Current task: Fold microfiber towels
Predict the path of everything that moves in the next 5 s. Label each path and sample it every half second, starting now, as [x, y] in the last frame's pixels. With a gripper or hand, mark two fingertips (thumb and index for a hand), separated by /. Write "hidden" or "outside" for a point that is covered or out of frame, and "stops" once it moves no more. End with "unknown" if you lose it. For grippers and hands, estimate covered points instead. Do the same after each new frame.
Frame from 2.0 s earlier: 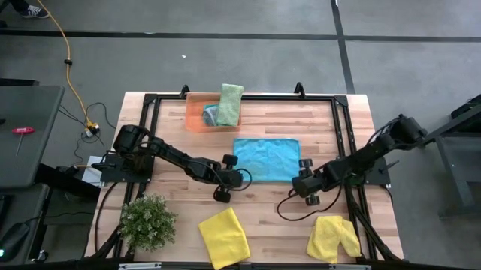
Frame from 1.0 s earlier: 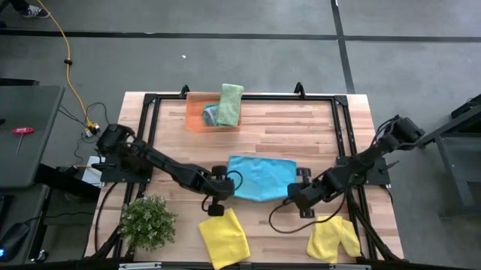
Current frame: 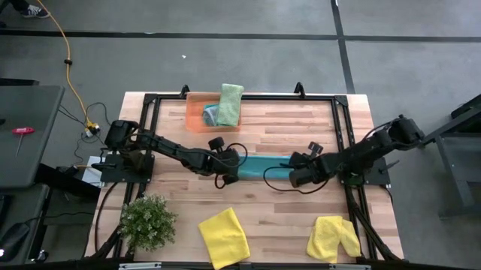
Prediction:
robot's left gripper: [233, 156]/[233, 156] [232, 154]/[233, 157] [231, 156]/[232, 164] [245, 165]/[246, 173] [238, 160]/[239, 168] [233, 160]/[233, 161] stops
robot's right gripper: [298, 159]/[298, 159] [297, 158]/[298, 156] [301, 162]/[306, 151] [300, 171]/[308, 166] [295, 165]/[304, 163] [295, 166]/[303, 163] [294, 166]/[303, 164] [294, 165]/[303, 162] [294, 165]/[303, 162] [291, 168]/[299, 166] [288, 166]/[297, 164]

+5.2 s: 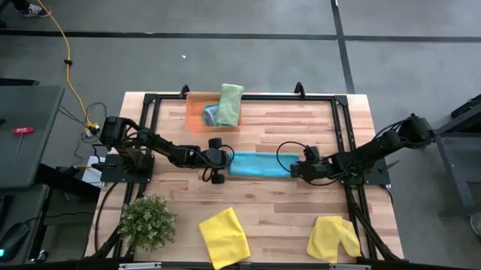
blue microfiber towel: [263, 165] [272, 162] [276, 157] [270, 159] [265, 160] [262, 161] [262, 161] [262, 161] [262, 160] [261, 160] [256, 157]
robot's left gripper: [230, 161]/[230, 161] [231, 157]/[231, 157] [229, 152]/[229, 152] [230, 168]/[230, 168] [244, 173]/[244, 173] [249, 172]/[249, 172] stops
robot's right gripper: [292, 164]/[297, 163] [309, 155]/[309, 155] [300, 146]/[300, 146] [281, 150]/[281, 150] [267, 157]/[267, 157] [259, 162]/[259, 162] [252, 163]/[255, 159] [266, 159]/[270, 152] [278, 154]/[283, 150] [273, 157]/[282, 152] [270, 162]/[277, 158]

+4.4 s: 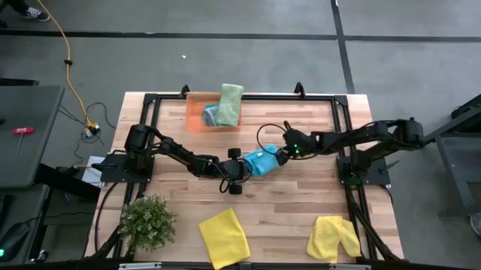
blue microfiber towel: [262, 160] [257, 158] [251, 155] [241, 151] [215, 136] [202, 116] [206, 109] stops
human hand: outside outside outside outside outside outside [233, 266]/[230, 253] [234, 265]/[233, 247] [236, 265]/[236, 245] [254, 267]/[256, 253] [264, 268]/[268, 258]
robot's left gripper: [249, 171]/[249, 171] [249, 171]/[249, 171] [235, 157]/[235, 157] [203, 150]/[203, 150] [198, 148]/[198, 148] [189, 156]/[189, 156] [191, 154]/[191, 154] [191, 154]/[191, 154] [191, 154]/[191, 154] [192, 155]/[192, 155] [201, 159]/[201, 159]
robot's right gripper: [274, 155]/[283, 150] [269, 162]/[276, 158] [273, 159]/[274, 158] [250, 143]/[250, 143] [220, 133]/[220, 133] [205, 107]/[205, 107] [217, 104]/[217, 103] [219, 102]/[220, 98] [215, 100]/[217, 90] [220, 101]/[221, 90] [257, 121]/[258, 111]

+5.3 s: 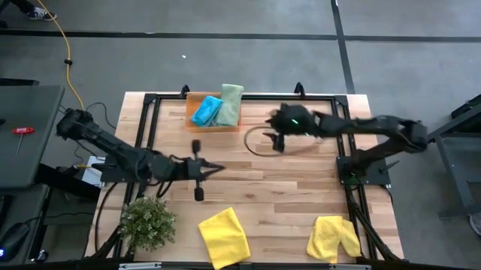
yellow microfiber towel: [224, 238] [224, 238] [224, 239] [224, 239] [224, 239] [236, 204] [243, 181] [243, 181] [243, 181] [244, 179] [246, 178]
robot's left gripper: [224, 168]/[224, 168] [239, 161]/[239, 161] [253, 177]/[252, 185] [240, 207]/[234, 219] [235, 213]/[228, 223] [249, 177]/[243, 184] [245, 173]/[241, 184] [237, 193]/[232, 203] [237, 193]/[230, 202] [238, 195]/[231, 203] [241, 193]/[241, 193]
robot's right gripper: [263, 133]/[265, 123] [274, 150]/[276, 138] stops

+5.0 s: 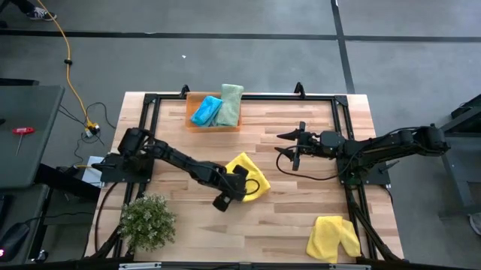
yellow microfiber towel: [246, 178] [249, 173] [242, 121] [233, 111] [223, 102] [220, 102] [221, 107] stops
robot's left gripper: [241, 193]/[241, 193] [245, 176]/[245, 176] [235, 119]/[235, 119] [197, 65]/[197, 65] [214, 94]/[214, 94] [233, 114]/[233, 114] [224, 120]/[224, 120] [232, 119]/[233, 122] [224, 114]/[226, 125] [201, 89]/[209, 94] [199, 97]/[207, 100]

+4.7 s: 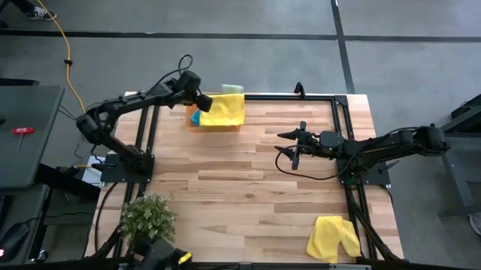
yellow microfiber towel: [222, 110] [222, 110] [222, 110] [222, 110] [218, 108] [213, 107] stops
robot's left gripper: [194, 96]/[203, 100] [201, 99]/[209, 101] [201, 103]/[209, 104] [203, 103]/[208, 104] [202, 97]/[202, 97] [194, 97]/[194, 97] [190, 97]/[190, 97] [192, 100]/[193, 100] [185, 90]/[192, 93] [220, 89]/[226, 92] [231, 104]/[237, 107]

